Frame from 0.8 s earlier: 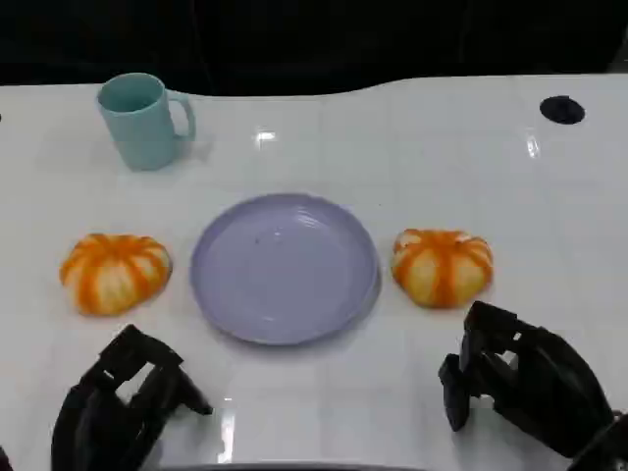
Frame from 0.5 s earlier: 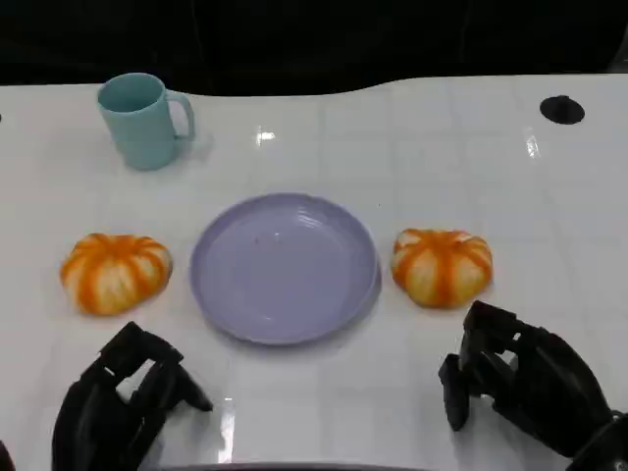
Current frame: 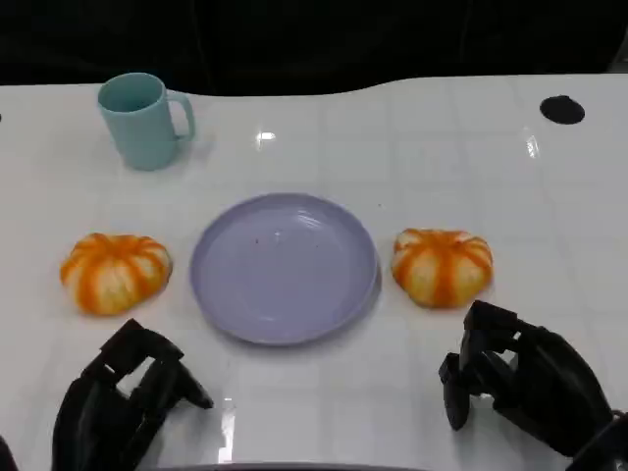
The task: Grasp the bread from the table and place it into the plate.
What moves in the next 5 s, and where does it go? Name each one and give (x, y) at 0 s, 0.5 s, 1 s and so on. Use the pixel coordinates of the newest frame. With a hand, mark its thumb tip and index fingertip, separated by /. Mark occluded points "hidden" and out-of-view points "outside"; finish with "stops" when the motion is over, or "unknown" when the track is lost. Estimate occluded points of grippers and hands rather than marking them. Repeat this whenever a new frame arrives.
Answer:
orange striped bread bun: (443, 268) (443, 268) (443, 268) (443, 268) (443, 268) (443, 268) (440, 270) (444, 280) (432, 235) (358, 229) (297, 230)
left black robot hand: (211, 406)/(166, 373) (216, 404)/(171, 371) (222, 407)/(176, 373) (227, 409)/(181, 375) (227, 410)/(181, 376) (228, 410)/(181, 376) (230, 410)/(182, 377) (230, 415)/(184, 381) stops
right black robot hand: (457, 429)/(465, 367) (463, 394)/(448, 349) (470, 365)/(443, 282) (474, 340)/(436, 229) (462, 334)/(425, 232) (451, 328)/(414, 234) (440, 315)/(404, 246) (441, 320)/(419, 273) (422, 277)/(411, 225) (353, 272)/(334, 219) (295, 269)/(269, 213)

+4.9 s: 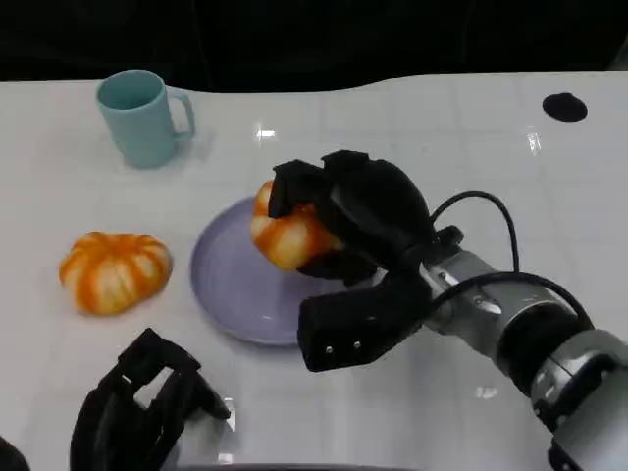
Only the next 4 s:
orange striped bread bun: (298, 225) (292, 251) (285, 277) (281, 292) stops
right black robot hand: (297, 268)/(273, 215) (287, 274)/(256, 207) (276, 279)/(239, 198) (291, 278)/(251, 185) (344, 291)/(315, 203) (398, 341)/(389, 280) (445, 384)/(455, 343) (462, 411)/(479, 358) (472, 437)/(485, 379)

